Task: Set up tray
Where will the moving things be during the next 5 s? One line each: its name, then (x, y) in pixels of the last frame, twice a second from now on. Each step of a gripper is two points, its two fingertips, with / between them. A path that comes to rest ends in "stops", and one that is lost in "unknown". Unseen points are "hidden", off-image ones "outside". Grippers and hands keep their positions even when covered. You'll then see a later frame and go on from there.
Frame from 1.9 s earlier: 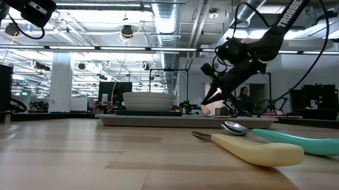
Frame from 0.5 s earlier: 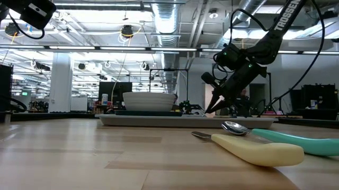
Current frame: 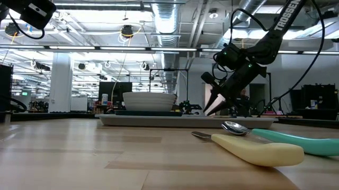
robot's right gripper: (203, 113)/(206, 115) (201, 105)/(205, 109) (201, 67)/(204, 72) (222, 75)/(228, 83) (250, 109)/(259, 115) (239, 96)/(248, 102) (220, 91)/(228, 98) (230, 98)/(244, 108) (231, 101)/(251, 113) (241, 137)/(261, 146) (243, 141)/(260, 147)

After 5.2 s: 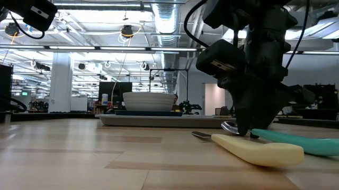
teal-handled spoon: (286, 140) (262, 119) (238, 99) (213, 91) (198, 93) (196, 103) (195, 110) (194, 113) (193, 116) stops
robot's right gripper: (251, 145)/(262, 148) (256, 146)/(257, 147) (217, 111)/(217, 111) (192, 87)/(192, 87) (193, 93)/(193, 93) (189, 108)/(189, 108) (192, 114)/(192, 114) (192, 115)/(192, 115) (190, 114)/(193, 117) (191, 114)/(194, 117) (196, 97)/(200, 100)

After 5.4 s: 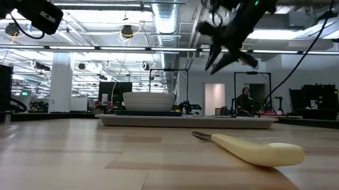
robot's right gripper: (205, 71)/(209, 74) (172, 83)/(177, 87) (126, 53)/(133, 59) (88, 14)/(95, 25) (150, 50)/(162, 61) (181, 62)/(214, 80) (195, 109)/(229, 118) (198, 118)/(227, 123) stops

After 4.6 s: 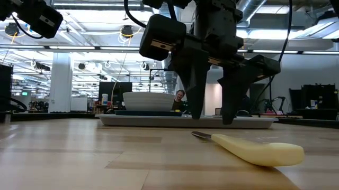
yellow-handled knife: (252, 149) (252, 149) (252, 149) (252, 149) (253, 149) (260, 149) (266, 149) (269, 141) (272, 130) (279, 89) (254, 78)
robot's right gripper: (198, 118)/(226, 123) (197, 118)/(224, 124) (195, 117)/(224, 123) (200, 144)/(231, 147) (208, 154)/(235, 155) (222, 155)/(231, 155) (226, 155)/(230, 155) (218, 136)/(221, 136) (222, 130)/(225, 130) (239, 104)/(241, 105) (234, 62)/(236, 63)

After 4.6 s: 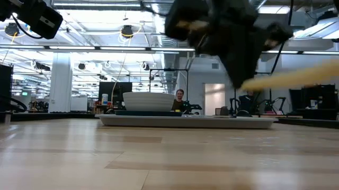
yellow-handled knife: (281, 80) (247, 78) (229, 91) (228, 111) (225, 116) (225, 116) (224, 115) (223, 115) stops
robot's right gripper: (240, 89)/(242, 89) (227, 67)/(229, 67) (221, 93)/(222, 93) (215, 113)/(216, 113) (219, 118)/(220, 118) (217, 117)/(219, 117) (216, 116)/(218, 117) (214, 117)/(217, 117) stops

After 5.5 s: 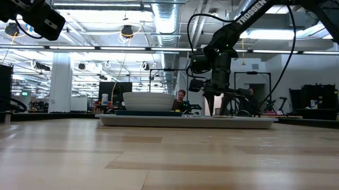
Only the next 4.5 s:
robot's left gripper: outside outside (74, 18)/(61, 2) (76, 25)/(63, 10) (77, 33)/(65, 19) stops
robot's right gripper: (211, 117)/(218, 118) (215, 96)/(224, 98) (216, 47)/(224, 52) outside outside (299, 6)/(286, 18) (294, 33)/(282, 43) stops

